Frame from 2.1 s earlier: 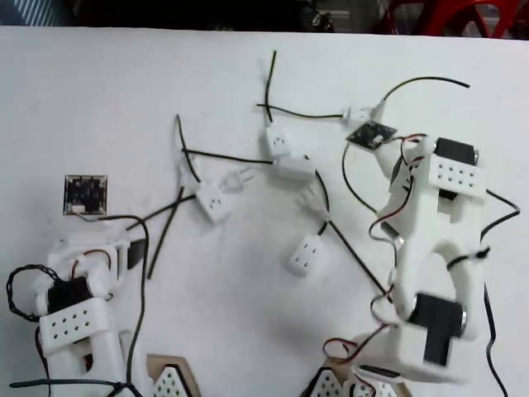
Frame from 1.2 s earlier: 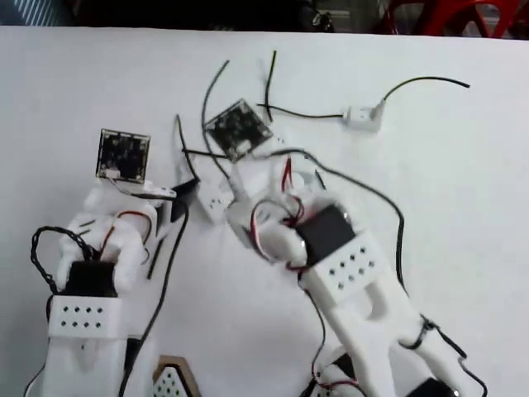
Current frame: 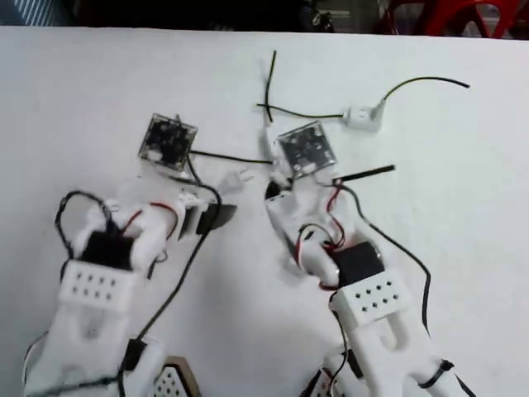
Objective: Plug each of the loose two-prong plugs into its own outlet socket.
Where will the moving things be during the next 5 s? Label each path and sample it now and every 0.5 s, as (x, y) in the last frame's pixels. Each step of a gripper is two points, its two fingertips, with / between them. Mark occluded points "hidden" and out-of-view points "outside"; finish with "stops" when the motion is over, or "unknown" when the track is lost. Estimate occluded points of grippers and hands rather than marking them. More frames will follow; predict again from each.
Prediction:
white outlet socket with black cord: (294, 169) (294, 169) (294, 169) (294, 170) (293, 174) hidden hidden hidden hidden (217, 217) (231, 241)
white outlet socket with black cord: (212, 202) hidden hidden hidden (212, 206) (210, 212) hidden hidden hidden (187, 200) (187, 200)
white two-prong plug with black cord: (279, 179) (352, 148) (379, 139) (379, 139) (379, 139) (379, 139) (379, 139) (379, 139) (377, 139) (362, 141) (283, 179)
white two-prong plug with black cord: (236, 179) hidden hidden hidden hidden hidden hidden hidden hidden (236, 191) (236, 191)
white two-prong plug with black cord: hidden hidden (185, 170) (185, 170) (185, 170) (175, 181) hidden hidden (164, 182) hidden hidden
left gripper: (237, 207)/(180, 186) (262, 203)/(222, 172) (286, 194)/(260, 158) (293, 188)/(278, 157) (293, 188)/(284, 161) (290, 188)/(279, 163) (273, 202)/(259, 178) (251, 228)/(236, 204) (243, 246)/(225, 220) (215, 211)/(190, 184) (207, 199)/(183, 176)
right gripper: (271, 182)/(287, 176) (343, 144)/(362, 149) (370, 136)/(388, 141) (370, 136)/(388, 141) (370, 136)/(388, 141) (371, 135)/(389, 141) (372, 135)/(389, 141) (371, 135)/(388, 141) (368, 135)/(386, 142) (354, 137)/(371, 143) (274, 181)/(292, 179)

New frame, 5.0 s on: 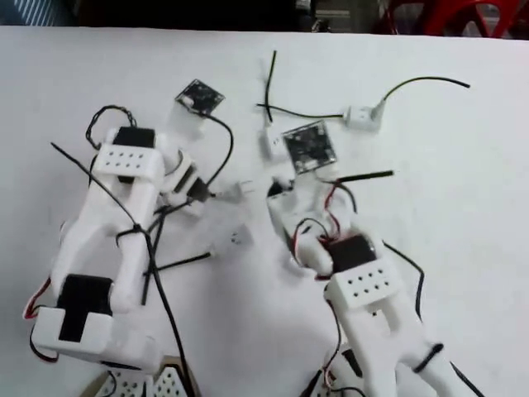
white outlet socket with black cord: (231, 241) (231, 243) hidden hidden hidden hidden (225, 250) (226, 249) (224, 243) (223, 238) (222, 235)
white two-prong plug with black cord: (283, 179) (303, 176) (328, 167) (333, 165) (333, 165) (333, 165) (333, 165) (333, 165) (333, 165) (333, 165) (322, 169)
left gripper: (207, 199)/(183, 176) (222, 228)/(198, 202) (241, 265)/(219, 232) (245, 271)/(227, 237) (243, 256)/(227, 229) (242, 247)/(226, 225) (246, 256)/(224, 231) (244, 250)/(211, 215) (233, 236)/(198, 200) (222, 221)/(184, 185) (214, 205)/(173, 169)
right gripper: (274, 181)/(292, 179) (295, 180)/(311, 178) (319, 167)/(336, 168) (324, 164)/(341, 166) (324, 164)/(341, 166) (324, 164)/(341, 166) (324, 164)/(341, 166) (324, 164)/(341, 166) (324, 164)/(341, 166) (324, 164)/(341, 166) (312, 169)/(330, 170)

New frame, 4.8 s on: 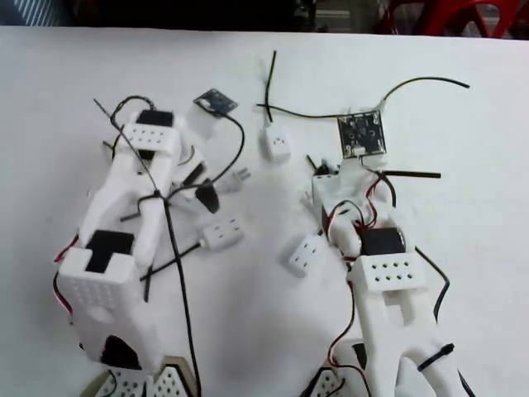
white outlet socket with black cord: (222, 235) (222, 235) (222, 235) (222, 235) (221, 234) (220, 233) (222, 219) (242, 150) (255, 104) (250, 111) (250, 111)
white two-prong plug with black cord: (333, 165) (304, 174) (246, 210) hidden hidden hidden hidden hidden hidden (250, 96) (250, 96)
left gripper: (215, 213)/(176, 176) (212, 194)/(169, 158) (164, 220)/(118, 207) (165, 250)/(114, 242) (162, 250)/(112, 244) (160, 250)/(109, 245) stops
right gripper: (324, 164)/(341, 166) (295, 178)/(312, 175) (237, 216)/(253, 209) (225, 234)/(240, 223) (226, 235)/(238, 222) (226, 236)/(237, 220) (228, 224)/(240, 208) (252, 160)/(263, 144) (265, 110)/(281, 96) (259, 111)/(290, 102) (258, 140)/(290, 133)

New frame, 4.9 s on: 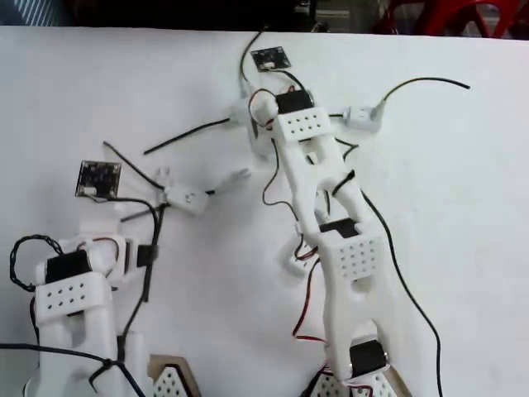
white outlet socket with black cord: (274, 142) (272, 142) (274, 139) (279, 134) (250, 179) (249, 237) (250, 254) stops
left gripper: (160, 253)/(109, 247) (160, 253)/(109, 247) (155, 250)/(104, 246) (148, 246)/(96, 243) (115, 227)/(60, 232) (108, 222)/(52, 226) (103, 216)/(48, 220) (106, 221)/(51, 224) (114, 233)/(58, 234) (119, 241)/(64, 241) (121, 243)/(67, 243)
right gripper: (257, 139)/(291, 132) (260, 142)/(285, 137) (264, 142)/(285, 135) (268, 139)/(289, 128) (243, 190)/(260, 171) (240, 247)/(254, 226) (270, 245)/(287, 220) (294, 220)/(317, 199) (300, 205)/(325, 193) (308, 196)/(336, 190) (320, 193)/(350, 188)

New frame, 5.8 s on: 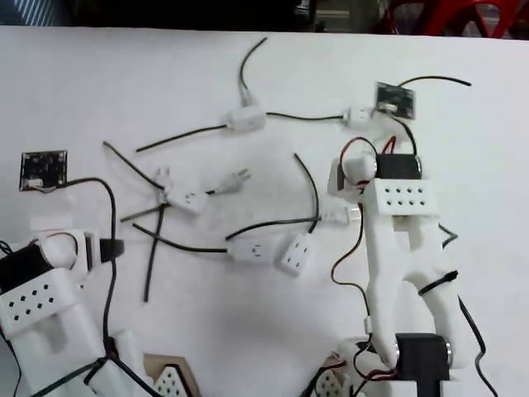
white two-prong plug with black cord: (340, 216) (333, 216) (330, 217) (331, 217) (335, 219) (336, 220) (341, 224) (339, 225) (307, 209) (264, 214) (251, 222)
left gripper: (125, 246)/(71, 246) (135, 251)/(81, 248) (141, 255)/(87, 250) (142, 257)/(89, 252) (143, 257)/(89, 252) (143, 258)/(89, 253) (143, 258)/(89, 253) (145, 252)/(92, 246) (165, 221)/(112, 210) (216, 200)/(159, 182) (255, 212)/(195, 181)
right gripper: (339, 188)/(373, 185) (325, 212)/(353, 196) (318, 227)/(340, 203) (323, 229)/(339, 206) (328, 227)/(343, 208) (331, 228)/(345, 210) (336, 232)/(348, 215) (333, 231)/(346, 217) (299, 215)/(315, 205) (255, 222)/(273, 212) (244, 229)/(262, 218)

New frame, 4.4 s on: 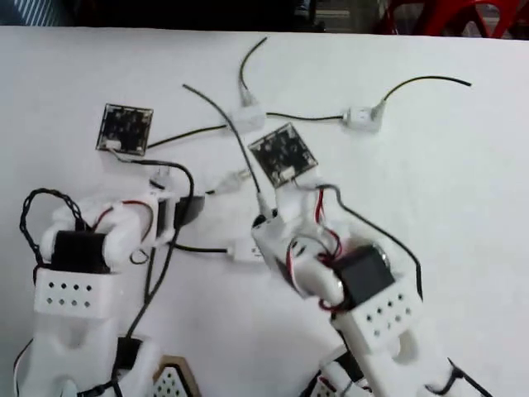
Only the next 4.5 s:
white outlet socket with black cord: hidden hidden hidden hidden hidden hidden (295, 254) (289, 244) (283, 234) (277, 223)
white two-prong plug with black cord: (268, 212) (250, 222) (253, 222) (247, 235) (273, 221) hidden hidden hidden hidden hidden
left gripper: (205, 197)/(148, 182) (260, 214)/(201, 182) (235, 203)/(174, 179) (255, 207)/(189, 175) (241, 213)/(179, 180) (221, 201)/(165, 184) (256, 236)/(201, 210) (262, 230)/(215, 201) (268, 224)/(230, 191) (274, 218)/(245, 182)
right gripper: (258, 220)/(275, 210) (244, 230)/(262, 218) (246, 225)/(264, 216) (236, 237)/(256, 229) (261, 217)/(282, 212) (280, 257)/(297, 247) (314, 206)/(331, 199) (335, 199)/(352, 193) (355, 192)/(373, 186) (375, 185)/(393, 179)

